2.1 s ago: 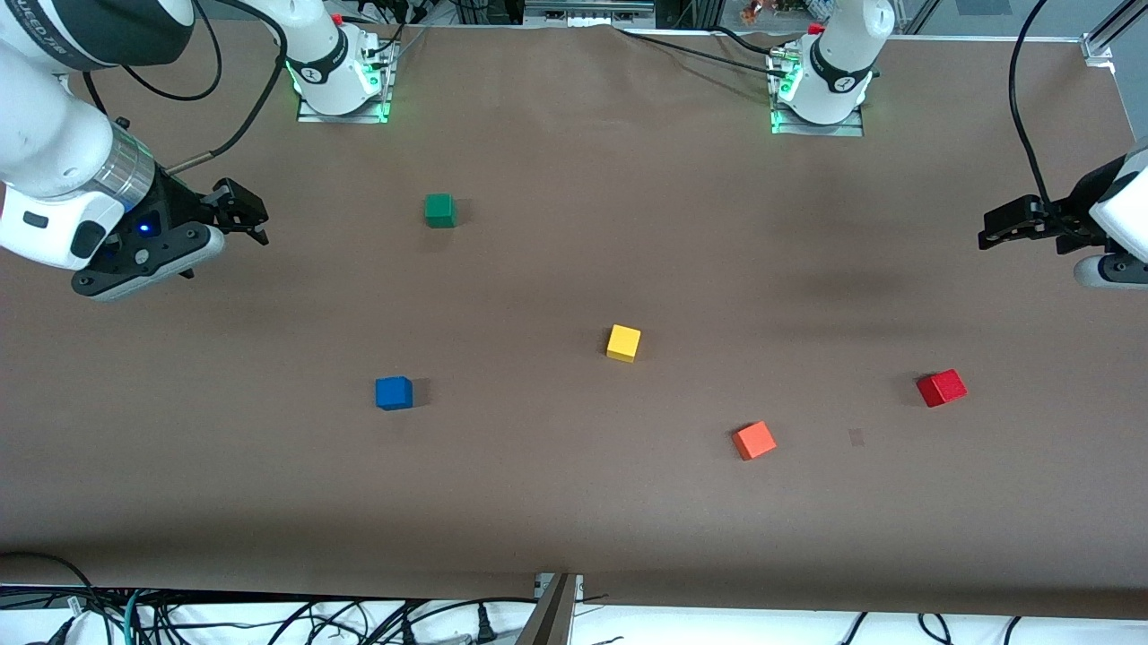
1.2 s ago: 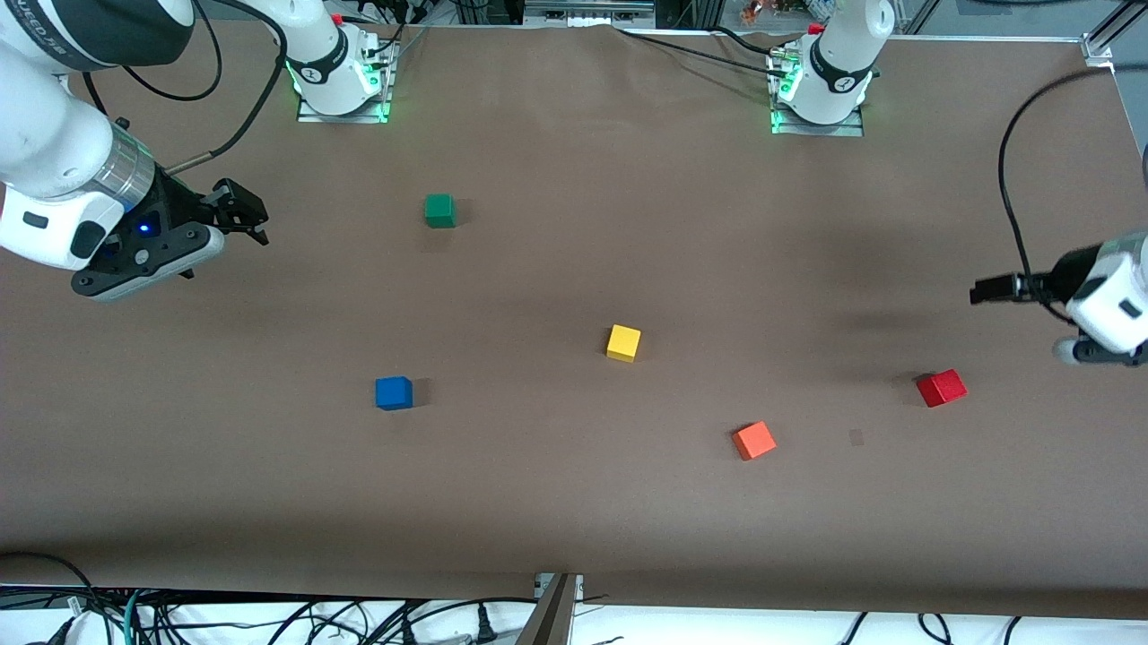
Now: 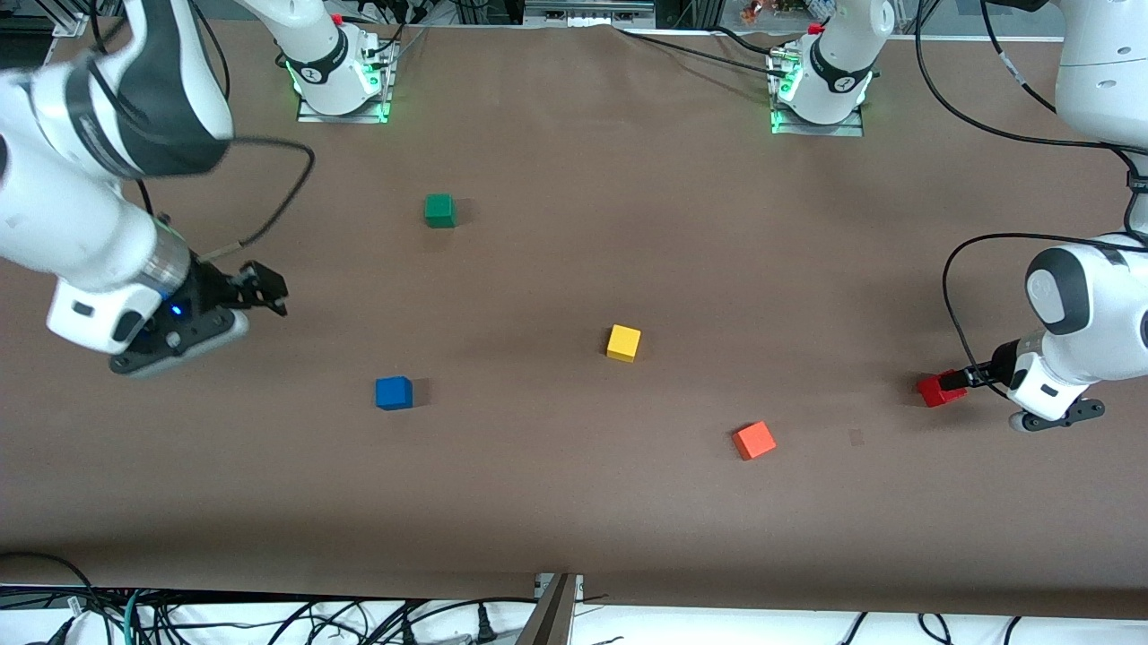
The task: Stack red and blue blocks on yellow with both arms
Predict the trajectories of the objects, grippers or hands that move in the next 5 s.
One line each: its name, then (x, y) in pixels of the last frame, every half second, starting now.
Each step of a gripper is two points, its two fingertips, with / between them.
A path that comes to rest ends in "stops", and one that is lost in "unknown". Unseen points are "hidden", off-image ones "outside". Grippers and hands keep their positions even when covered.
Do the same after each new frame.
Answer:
red block: (940, 387) (933, 389) (927, 392) (913, 393) (761, 360) hidden (635, 340) (631, 337) stops
blue block: (393, 392) (393, 392) (393, 392) (393, 392) (393, 392) (393, 392) (388, 382) (388, 369) (389, 357) (394, 355) (398, 354)
robot's left gripper: (944, 385)/(990, 374) (929, 392)/(973, 380) (931, 391)/(956, 383) (903, 393)/(931, 389) (755, 358)/(786, 365) (654, 335)/(683, 345) (618, 329)/(646, 339) (608, 321)/(635, 331) stops
robot's right gripper: (216, 340)/(280, 313) (276, 407)/(330, 384) (307, 411)/(356, 389) (342, 400)/(392, 391) (363, 404)/(410, 397) (378, 401)/(406, 397) (371, 391)/(400, 387) (380, 374)/(411, 371) (371, 362)/(404, 358) stops

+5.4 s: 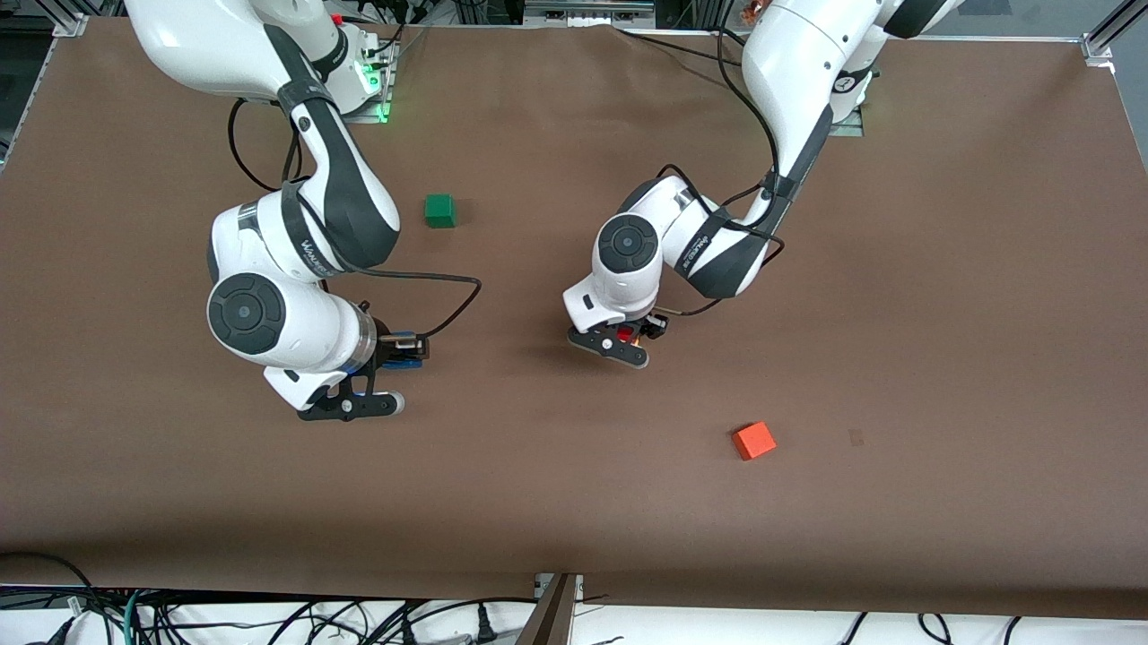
blue block: (402, 353) (411, 349) (443, 340) (538, 320) (598, 317) (615, 317) stops
robot's left gripper: (610, 323)/(637, 332) (601, 322)/(648, 338) (670, 359)/(728, 367) (826, 398)/(888, 390) (924, 361)/(991, 351) (1002, 281)/(1078, 275) (956, 262)/(1026, 260) (966, 263)/(1034, 260) (981, 267)/(1048, 261) stops
robot's right gripper: (383, 358)/(416, 356) (386, 357)/(419, 355) (423, 345)/(456, 346) (518, 320)/(549, 326) (588, 311)/(618, 317) (599, 318)/(628, 324) (607, 315)/(636, 321) (606, 316)/(637, 322) (595, 317)/(642, 327) (540, 324)/(593, 340) (392, 315)/(449, 334)

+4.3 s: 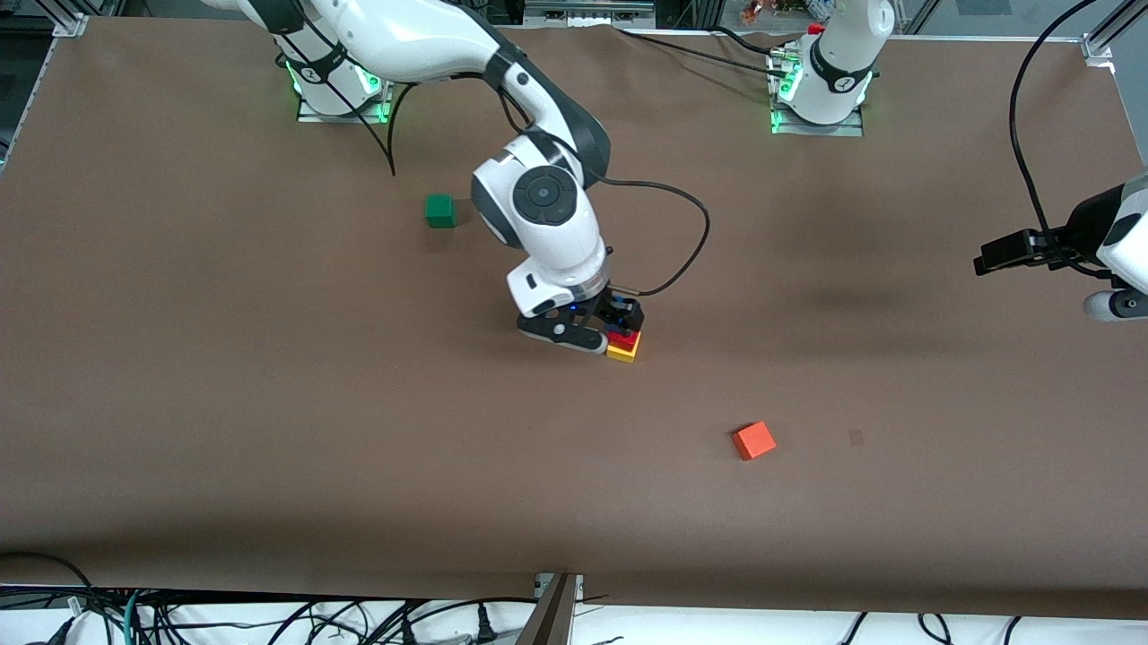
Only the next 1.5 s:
robot's right gripper: (575, 319)/(624, 333) (455, 331)/(511, 351) (307, 277)/(366, 291) (201, 207)/(268, 210)

